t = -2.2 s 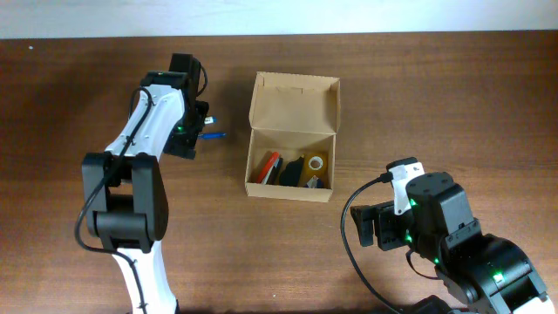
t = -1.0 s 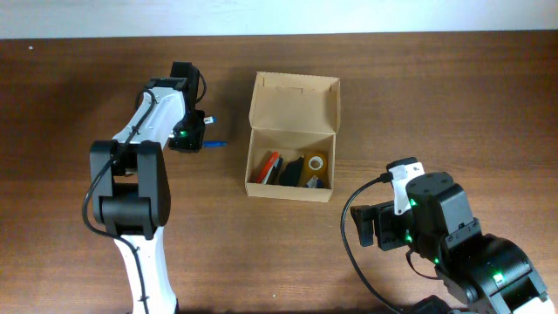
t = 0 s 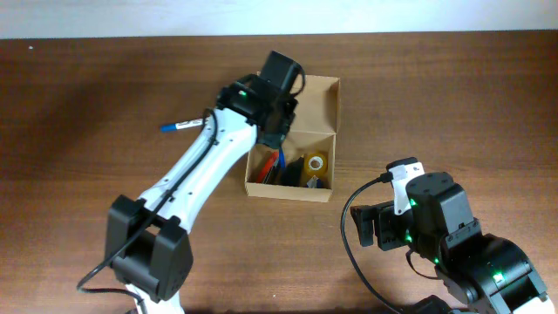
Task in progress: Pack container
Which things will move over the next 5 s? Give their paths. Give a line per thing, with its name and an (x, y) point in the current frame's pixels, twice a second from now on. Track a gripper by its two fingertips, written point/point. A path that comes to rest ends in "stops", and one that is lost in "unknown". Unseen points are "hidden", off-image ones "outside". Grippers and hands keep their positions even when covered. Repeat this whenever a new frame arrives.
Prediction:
blue pen: (280, 150) (288, 166) stops
left gripper: (275, 146)/(283, 144) (272, 144)/(286, 135) (239, 126)/(259, 105) (195, 116)/(206, 91) (190, 129)/(189, 106) (188, 141)/(180, 115) (189, 137)/(182, 114) (190, 138)/(183, 115) (189, 144)/(184, 118) (190, 148)/(184, 122) (187, 142)/(184, 128)

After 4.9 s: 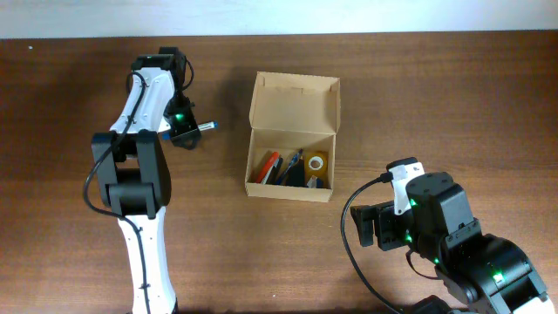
white marker with blue cap: (190, 131) (191, 133) (192, 129) (201, 103) (258, 109) (285, 126) (293, 137) (295, 141) hidden hidden hidden
left gripper: (187, 143)/(184, 127) (187, 139)/(184, 130) (187, 134)/(185, 126) (193, 109)/(190, 100) (249, 115)/(249, 105) (276, 132)/(278, 122) (284, 143)/(286, 132) (286, 146)/(288, 135) (279, 156)/(285, 139) (268, 168)/(281, 141) (242, 174)/(269, 142)

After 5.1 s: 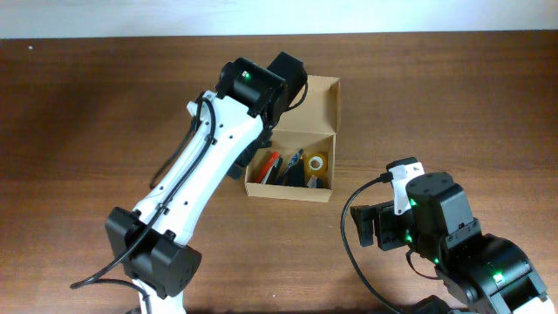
blue pen: (289, 167) (289, 167) (289, 167) (290, 168) (290, 168) (290, 168) (289, 167) (286, 168) (283, 172) (280, 175) hidden
cardboard box with hinged lid: (293, 137) (293, 137) (293, 137) (293, 137) (294, 140) (295, 142) (291, 135) (287, 141) (284, 156) (281, 169) (281, 172)
red stapler: (270, 168) (270, 168) (270, 168) (270, 168) (271, 169) (271, 169) (269, 169) (266, 171) (262, 176) (259, 180) hidden
yellow tape roll: (316, 163) (316, 163) (316, 163) (316, 163) (316, 164) (317, 166) (315, 162) (311, 162) (307, 166) (304, 169) hidden
small black item: (296, 174) (296, 174) (296, 174) (296, 175) (296, 175) (297, 176) (296, 174) (293, 175) (290, 180) (287, 183) hidden
left gripper: (236, 175)/(266, 142) (259, 145)/(282, 126) (263, 118)/(274, 105) (247, 99)/(250, 66) (252, 102)/(255, 75) (258, 105)/(260, 83) (250, 101)/(250, 85) (248, 103)/(248, 90) (253, 109)/(252, 99) (256, 115)/(255, 108) (253, 124)/(255, 115)
right gripper: (352, 208)/(362, 245) (352, 208)/(362, 245) (349, 201)/(358, 237) (344, 180)/(350, 213) (344, 154)/(347, 177) (344, 128)/(345, 141) (339, 114)/(339, 128) (334, 111)/(335, 126) (330, 115)/(332, 128) (328, 116)/(332, 127) (339, 106)/(342, 117)

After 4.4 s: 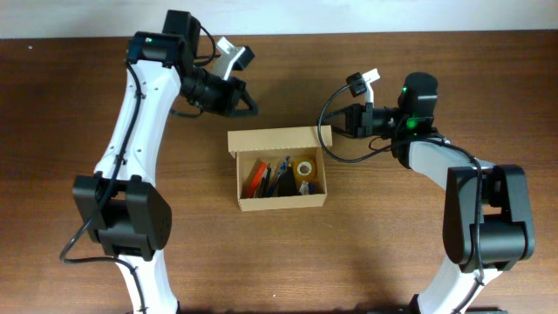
left gripper: (256, 113)/(255, 106) (253, 123)/(255, 114) (250, 132)/(255, 121) (254, 190)/(257, 181) (248, 186)/(253, 175) (238, 227)/(251, 208) (228, 269)/(248, 240) (220, 286)/(240, 247) (217, 294)/(237, 250) stops
right gripper: (326, 118)/(330, 129) (337, 108)/(340, 119) (347, 99)/(350, 108) (315, 171)/(317, 177) (315, 161)/(318, 168) (337, 210)/(347, 232) (360, 258)/(377, 295) (360, 258)/(377, 295) (360, 259)/(376, 296) (359, 261)/(376, 297) (351, 257)/(368, 293)

